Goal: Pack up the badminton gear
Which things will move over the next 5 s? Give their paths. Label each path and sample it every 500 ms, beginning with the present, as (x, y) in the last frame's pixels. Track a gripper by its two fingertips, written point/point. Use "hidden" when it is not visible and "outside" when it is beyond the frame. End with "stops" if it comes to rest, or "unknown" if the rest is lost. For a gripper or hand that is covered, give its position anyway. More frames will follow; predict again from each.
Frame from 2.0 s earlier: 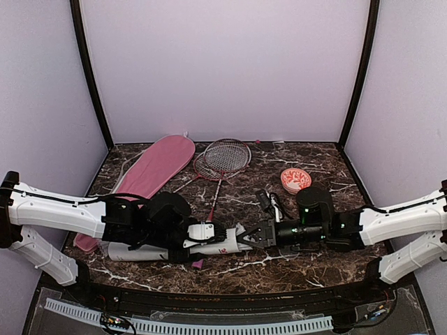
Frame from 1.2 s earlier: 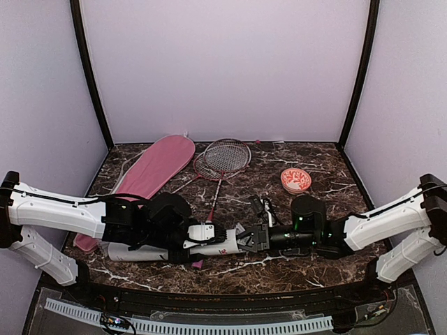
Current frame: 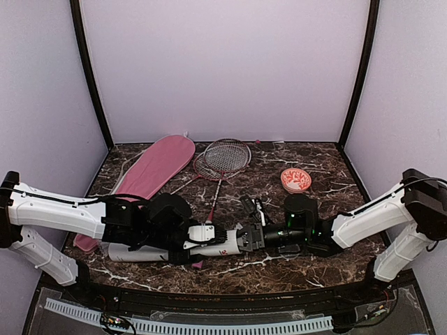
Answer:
second white shuttlecock: (244, 234) (244, 234) (244, 234) (244, 234) (244, 234) (245, 235) (248, 239) (257, 244) (263, 245) (267, 241) (267, 231)
robot's right gripper: (224, 243)/(224, 243) (225, 243)/(227, 244) (246, 233)/(250, 235) (266, 223)/(278, 226) (246, 222)/(263, 225) (231, 221)/(249, 222) (235, 230)/(248, 229) (247, 237)/(260, 235) (257, 239)/(266, 237) (264, 236)/(268, 236) (274, 224)/(274, 224)

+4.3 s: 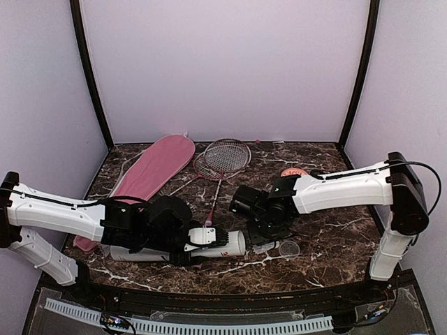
second white shuttlecock: (266, 245) (267, 236) (268, 226) (269, 217) (265, 213) (265, 224) (260, 235) (249, 242) (242, 243) (238, 244) hidden
robot's right gripper: (260, 238)/(267, 237) (271, 231)/(271, 231) (279, 221)/(279, 221) (278, 216)/(279, 216) (275, 208)/(276, 209) (277, 221)/(277, 221) (272, 234)/(272, 234) (254, 241)/(254, 241) (248, 241)/(248, 241) (243, 242)/(243, 242) (235, 248)/(235, 248)

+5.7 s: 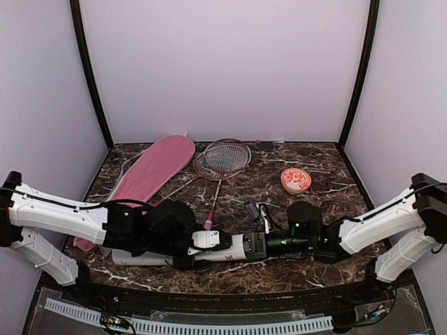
white shuttlecock tube: (178, 251) (177, 251) (178, 249) (181, 244) (187, 226) (191, 220) (193, 220) (193, 222) (194, 222) (209, 214) (239, 200)
red racket with pink handle: (217, 198) (217, 198) (217, 198) (217, 198) (217, 198) (217, 198) (217, 198) (217, 198) (217, 198) (221, 197) (232, 195)
robot's left gripper: (210, 240)/(211, 262) (209, 240)/(211, 262) (210, 238)/(212, 260) (209, 231)/(213, 253) (207, 204)/(218, 223) (203, 190)/(218, 207) (204, 194)/(219, 211) (205, 195)/(220, 211) (204, 194)/(221, 212) (206, 187)/(227, 212) (194, 174)/(214, 192)
robot's right gripper: (227, 249)/(227, 249) (226, 250)/(226, 249) (233, 244)/(239, 243) (255, 225)/(264, 224) (255, 215)/(265, 212) (218, 210)/(234, 203) (196, 192)/(216, 189) (193, 187)/(212, 186) (195, 186)/(210, 184) (205, 176)/(222, 172) (237, 163)/(254, 157)

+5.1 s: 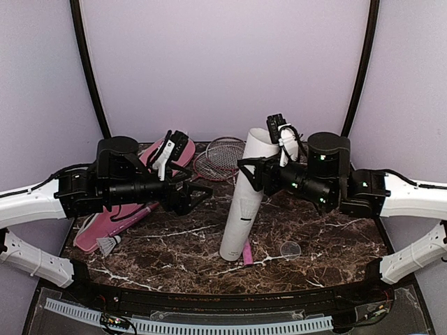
white shuttlecock tube: (247, 195) (263, 186) (276, 175) (288, 171) (291, 186) (289, 184) (288, 181) stops
third white shuttlecock: (108, 244) (108, 244) (108, 244) (108, 244) (108, 244) (108, 244) (108, 244) (109, 244) (110, 241) (109, 226) (124, 206)
red racket with pink handle: (235, 195) (250, 191) (257, 189) stops
clear round tube lid: (291, 251) (297, 247) (309, 241) (310, 241) (312, 239) (315, 240) stops
robot's left gripper: (192, 174)/(212, 191) (168, 192)/(189, 202) (142, 196)/(166, 198) (128, 199)/(153, 198) (110, 207)/(134, 199) (94, 229)/(117, 214) (94, 241)/(110, 228) (98, 243)/(108, 235) (104, 240)/(106, 238) (108, 214)/(108, 214) (125, 201)/(125, 201)
robot's right gripper: (239, 162)/(257, 156) (250, 160)/(268, 150) (258, 147)/(276, 135) (270, 146)/(288, 133) (269, 167)/(285, 153) (266, 167)/(282, 153) (266, 167)/(281, 154) (265, 168)/(279, 155) stops

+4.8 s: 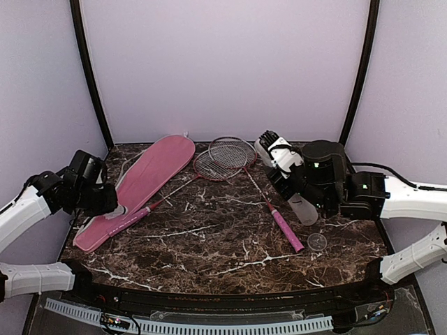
white shuttlecock tube: (286, 181) (283, 183) (278, 188) (272, 196) (267, 205) (265, 217) (259, 236) (264, 259) (266, 283) (267, 270) (267, 267)
third white shuttlecock: (115, 211) (145, 197) (165, 187) (174, 190) (182, 196) (183, 199) (172, 218) (170, 233) (170, 243) stops
robot's left gripper: (116, 204)/(117, 204) (142, 192)/(142, 192) (162, 182)/(162, 182) (155, 188)/(155, 188) (177, 190)/(177, 190) (175, 199)/(175, 199) (167, 218)/(167, 218) (162, 232)/(162, 232) (165, 241)/(165, 241) stops
robot's right gripper: (263, 168)/(277, 155) (260, 172)/(273, 158) (252, 181)/(263, 166) (244, 190)/(255, 174) (237, 201)/(246, 184) (228, 212)/(236, 194) (210, 238)/(215, 220) (203, 260)/(213, 233) (200, 256)/(215, 228) (235, 289)/(245, 257) (241, 281)/(252, 251)

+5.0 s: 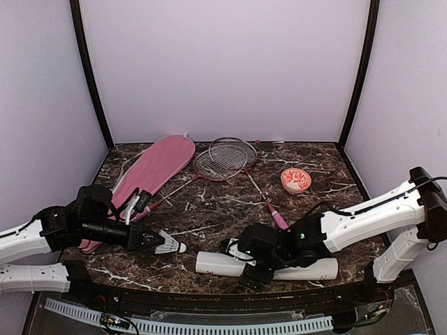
white shuttlecock tube: (267, 267) (267, 269) (268, 270) (268, 270) (268, 269) (266, 262) (265, 258) (265, 258) (263, 258) (259, 259) (256, 259)
third white shuttlecock: (170, 244) (170, 244) (170, 244) (172, 243) (172, 244) (178, 234) (178, 221) (175, 214) (182, 223) (190, 226) (196, 229)
robot's left gripper: (164, 242)/(164, 242) (164, 242)/(164, 242) (164, 242)/(164, 242) (166, 241)/(166, 241) (166, 242)/(166, 242) (168, 233)/(168, 233) (176, 226)/(176, 226) (168, 211)/(168, 211) (175, 219)/(175, 219) (183, 223)/(183, 223) (188, 229)/(187, 229)
robot's right gripper: (241, 281)/(252, 251) (243, 277)/(254, 246) (245, 280)/(255, 251) (236, 277)/(246, 249) (231, 273)/(238, 254) (230, 262)/(238, 243) (227, 257)/(236, 238) (228, 256)/(237, 238) (226, 257)/(235, 238) (221, 260)/(229, 240) (219, 262)/(226, 241)

